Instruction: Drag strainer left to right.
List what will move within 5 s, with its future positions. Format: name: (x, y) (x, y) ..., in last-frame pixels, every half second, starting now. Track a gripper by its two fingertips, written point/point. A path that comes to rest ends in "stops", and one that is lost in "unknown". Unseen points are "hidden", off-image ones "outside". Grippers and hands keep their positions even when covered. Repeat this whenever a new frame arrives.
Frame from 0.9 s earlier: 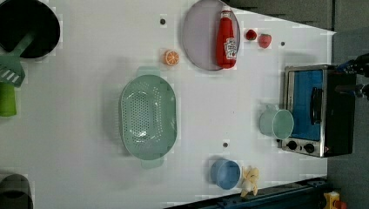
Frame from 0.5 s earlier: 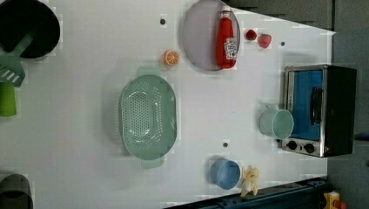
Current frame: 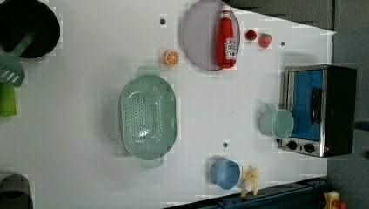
green oval strainer: (148, 117) (148, 117) (148, 117) (148, 117) (149, 118) (154, 119) (171, 119) (196, 113) (219, 113) (231, 112) (247, 114)
black robot gripper: (353, 125)/(364, 155) (230, 132)/(247, 160) (164, 123)/(177, 152) (153, 114)/(159, 143) (152, 111)/(156, 139) (158, 111)/(161, 137) (175, 109)/(178, 135) (200, 101)/(201, 127) (218, 102)/(219, 126) (231, 100)/(232, 123) (245, 102)/(246, 125)

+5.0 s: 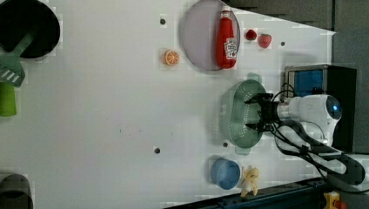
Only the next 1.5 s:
black robot gripper: (244, 102)/(246, 125) (251, 102)/(254, 124) (265, 107)/(278, 128) (347, 104)/(359, 132)

